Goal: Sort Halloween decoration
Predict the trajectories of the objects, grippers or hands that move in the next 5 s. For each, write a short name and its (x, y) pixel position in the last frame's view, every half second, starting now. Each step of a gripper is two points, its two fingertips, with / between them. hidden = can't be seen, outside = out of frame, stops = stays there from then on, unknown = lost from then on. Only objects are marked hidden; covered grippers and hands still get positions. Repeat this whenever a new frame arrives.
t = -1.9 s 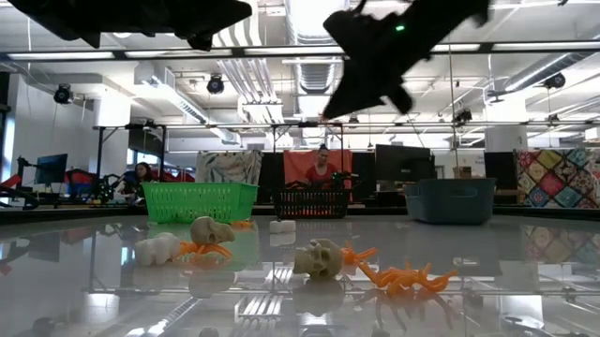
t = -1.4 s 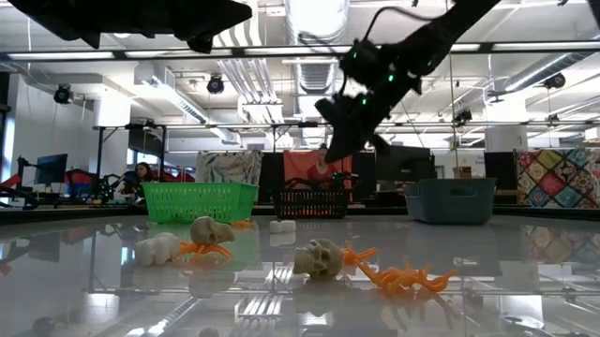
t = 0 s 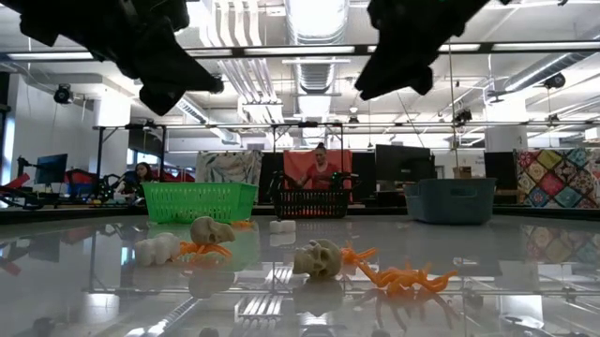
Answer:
white toy ghost: (282, 227) (282, 227) (282, 227) (282, 227) (283, 227) (291, 227) (299, 227) hidden hidden hidden hidden
robot's left gripper: (213, 86)/(213, 86) (233, 121)/(233, 121) (275, 155)/(275, 154) (283, 197)/(292, 201) (278, 222)/(287, 228) (282, 228)/(285, 230) (291, 211)/(291, 211) (334, 128)/(335, 128) (367, 88)/(367, 88) (396, 114)/(396, 114) (419, 146)/(420, 146)
robot's right gripper: (357, 89)/(361, 97) (376, 92)/(377, 100) (376, 91)/(378, 100) (377, 93)/(378, 102) (376, 93)/(377, 101) (375, 92)/(377, 100) (375, 92)/(377, 100) (392, 22)/(389, 36) outside stops

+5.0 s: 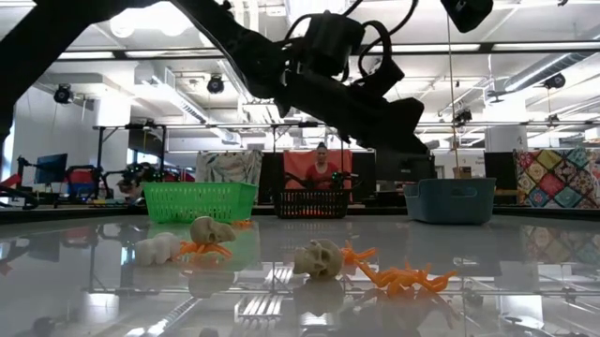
robot's left gripper: (419, 146)/(420, 146) (424, 146)/(429, 146) (409, 124)/(414, 124) (341, 58)/(344, 54) outside outside stops
robot's right gripper: outside outside outside (455, 19)/(444, 36) outside/(588, 150) outside outside/(595, 207) outside/(596, 240) outside/(598, 242) outside outside

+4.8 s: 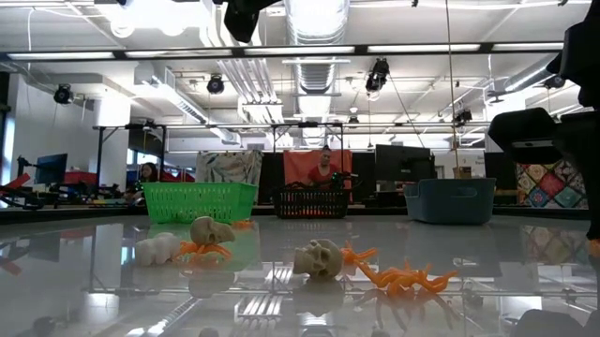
orange toy spider: (597, 246) (589, 244) (586, 242) (586, 242) (586, 242) (576, 235) (529, 199) (481, 162) (424, 130) (328, 115) (318, 155)
robot's right gripper: outside (582, 217)/(569, 214) (574, 191)/(573, 191) outside/(598, 201) outside/(559, 222) outside/(569, 267) outside/(586, 270) (569, 228)/(550, 225) (398, 109)/(396, 113) (315, 102)/(318, 103) (307, 170)/(312, 171)

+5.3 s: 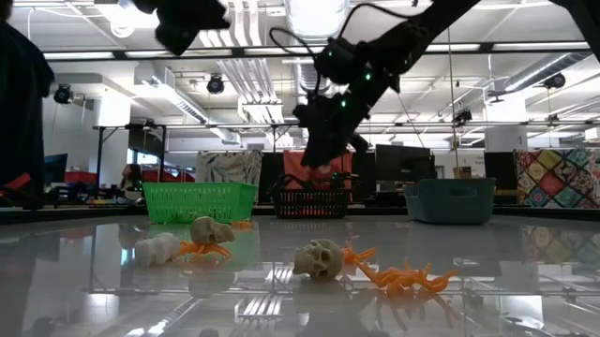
orange toy spider: (316, 178) (309, 209) stops
robot's left gripper: (227, 24)/(224, 14) (164, 103)/(161, 94) (60, 132)/(44, 123) outside outside outside outside outside outside (23, 120)/outside (194, 31)/(189, 29)
robot's right gripper: (306, 163)/(313, 164) (312, 119)/(316, 123) (308, 88)/(309, 94) (300, 72)/(300, 79) (295, 66)/(296, 74) (296, 68)/(297, 76) (296, 69)/(296, 76) (296, 69)/(296, 76) (296, 69)/(297, 76) (312, 58)/(310, 66) (356, 31)/(352, 40)

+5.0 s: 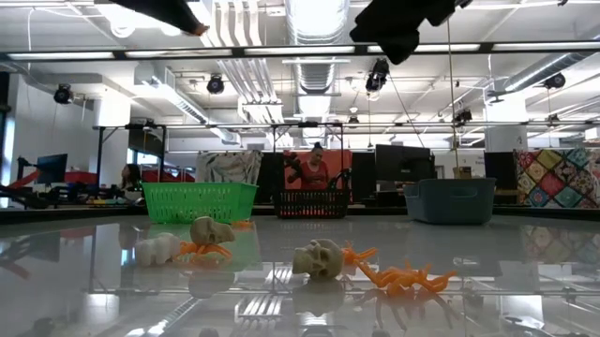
orange toy spider: (199, 30) (237, 83) (275, 136) (298, 174) (299, 190) (300, 206) stops
robot's left gripper: (202, 32)/(197, 30) (268, 82)/(265, 83) (296, 144)/(297, 145) (297, 163)/(299, 164) (295, 167)/(297, 167) (293, 163)/(297, 164) (309, 110)/(311, 107) (283, 66)/(281, 57) (254, 37)/(251, 24) (257, 25)/(253, 12) (257, 27)/(253, 14)
robot's right gripper: (357, 29)/(353, 39) (357, 8)/(352, 17) (356, 8)/(352, 17) (352, 15)/(350, 24) (352, 15)/(350, 24) (352, 15)/(350, 24) (351, 18)/(352, 30) (380, 61)/(383, 71) (504, 139)/(509, 148) outside outside

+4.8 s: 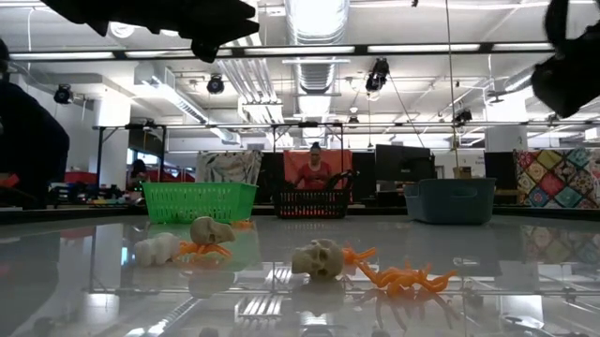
beige toy skull: hidden hidden hidden hidden (461, 68) (346, 50) (272, 76) (233, 128) (224, 152) hidden hidden
robot's left gripper: (257, 26)/(253, 14) (258, 30)/(255, 18) (260, 27)/(256, 15) (261, 29)/(258, 17) (265, 29)/(262, 16) outside outside outside outside stops
robot's right gripper: outside outside outside outside (580, 123)/(578, 127) (345, 47)/(345, 51) (272, 68)/(273, 70) (236, 119)/(238, 120) (227, 143)/(230, 144) (232, 157)/(234, 157) (225, 145)/(238, 152)

